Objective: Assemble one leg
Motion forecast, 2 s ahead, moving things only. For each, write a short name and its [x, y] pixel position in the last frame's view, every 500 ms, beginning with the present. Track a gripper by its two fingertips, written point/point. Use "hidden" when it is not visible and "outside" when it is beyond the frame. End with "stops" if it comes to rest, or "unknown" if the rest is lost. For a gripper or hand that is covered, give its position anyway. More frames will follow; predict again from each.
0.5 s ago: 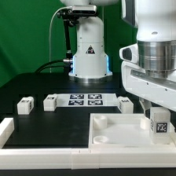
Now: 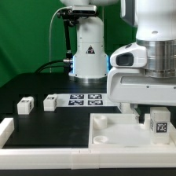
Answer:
white table leg with marker: [160, 126] [160, 126] [158, 125] [152, 125] [149, 125]
white square tabletop: [131, 133] [131, 133] [129, 132] [124, 131] [121, 131]
gripper: [145, 123]/outside [144, 125]/[174, 123] [153, 124]/[168, 124] [140, 122]/[154, 126] [132, 120]/[160, 128]

